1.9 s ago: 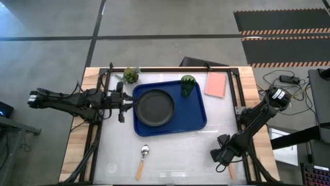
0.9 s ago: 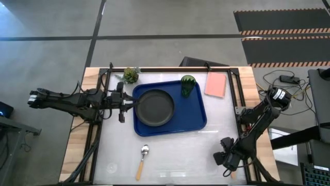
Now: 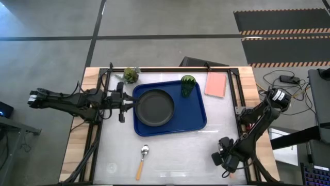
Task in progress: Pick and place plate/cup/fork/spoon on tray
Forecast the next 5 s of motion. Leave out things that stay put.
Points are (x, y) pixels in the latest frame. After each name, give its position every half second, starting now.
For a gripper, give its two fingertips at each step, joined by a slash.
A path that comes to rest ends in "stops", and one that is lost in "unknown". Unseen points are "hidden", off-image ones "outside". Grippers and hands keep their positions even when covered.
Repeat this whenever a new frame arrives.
fork with orange handle: (228, 161) (208, 142) (200, 123) (197, 112) (194, 109) stops
robot's right gripper: (224, 159)/(224, 159) (207, 139)/(207, 139) (195, 115)/(195, 115) (194, 108)/(194, 108) (192, 105)/(192, 105) (193, 106)/(193, 106) (193, 107)/(194, 107) (191, 106)/(195, 105) (187, 110)/(187, 110) (189, 118)/(189, 118) (191, 118)/(191, 118)

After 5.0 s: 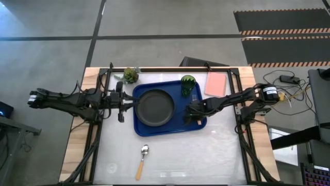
spoon with orange handle: (142, 162) (142, 162) (142, 162) (142, 162) (142, 162) (142, 162) (142, 162) (142, 162) (142, 162) (142, 161) (154, 157)
robot's left gripper: (139, 99)/(140, 102) (141, 109)/(141, 111) (134, 145)/(134, 147) (135, 158)/(135, 158) (145, 158)/(145, 158) (139, 158)/(139, 158) (142, 159)/(142, 159) (140, 156)/(144, 158) (139, 155)/(143, 157) (140, 155)/(140, 155) (159, 152)/(159, 152)
robot's right gripper: (191, 118)/(191, 118) (180, 133)/(180, 133) (183, 138)/(183, 138) (190, 129)/(190, 129) (196, 125)/(196, 125) stops

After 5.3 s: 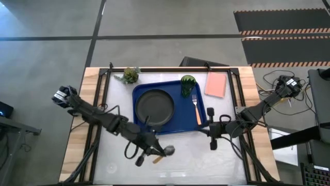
spoon with orange handle: (164, 154) (171, 141) (173, 134) (174, 132) (174, 131) (176, 125) (179, 116) (178, 113) (176, 114) (175, 120) (174, 127)
robot's left gripper: (166, 155)/(166, 155) (174, 142)/(174, 142) (173, 132)/(173, 132) (175, 132)/(175, 132) (175, 131)/(175, 131) (173, 128)/(174, 132) (168, 113)/(171, 120) (174, 113)/(177, 120) (171, 109)/(175, 114) (174, 112)/(175, 114) (178, 120)/(179, 121)
robot's right gripper: (196, 128)/(196, 128) (191, 140)/(190, 137) (186, 132)/(186, 122) (179, 134)/(179, 126) (176, 129)/(176, 128) (178, 127)/(178, 127) (184, 111)/(184, 111) (182, 111)/(182, 111) (181, 113)/(181, 113) (181, 113)/(181, 113) (180, 118)/(182, 113)

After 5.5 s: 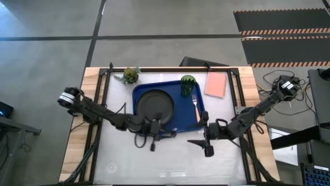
spoon with orange handle: (172, 134) (169, 136) (167, 138) (168, 138) (169, 137) (180, 125) (188, 116) (188, 117) (188, 118) (186, 115) (185, 113)
robot's left gripper: (174, 133)/(174, 135) (170, 139)/(170, 141) (171, 138)/(170, 140) (170, 139)/(169, 141) (171, 134)/(169, 140) (153, 110)/(153, 120) (138, 100)/(139, 110) (130, 95)/(132, 106) stops
robot's right gripper: (190, 138)/(189, 127) (176, 138)/(176, 128) (166, 140)/(166, 131) (166, 139)/(166, 137) (167, 137)/(167, 136) (178, 114)/(178, 114) (186, 114)/(186, 114) (184, 115)/(184, 114) (185, 118)/(186, 118) (182, 113)/(183, 113) (182, 111)/(184, 110)

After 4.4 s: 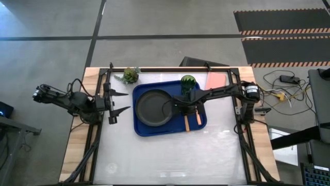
robot's left gripper: (128, 95)/(130, 105) (128, 95)/(130, 105) (128, 95)/(130, 105) (130, 97)/(131, 108) (128, 114)/(128, 115) (124, 114)/(124, 114) (126, 116)/(126, 116) (127, 121)/(127, 121) (127, 123)/(127, 123) stops
robot's right gripper: (183, 114)/(183, 114) (182, 111)/(184, 111) (181, 110)/(185, 110) (179, 110)/(180, 107) (187, 113)/(187, 110) (202, 113)/(201, 111) (211, 112)/(210, 109) (215, 114)/(215, 112) (213, 120)/(212, 117) stops

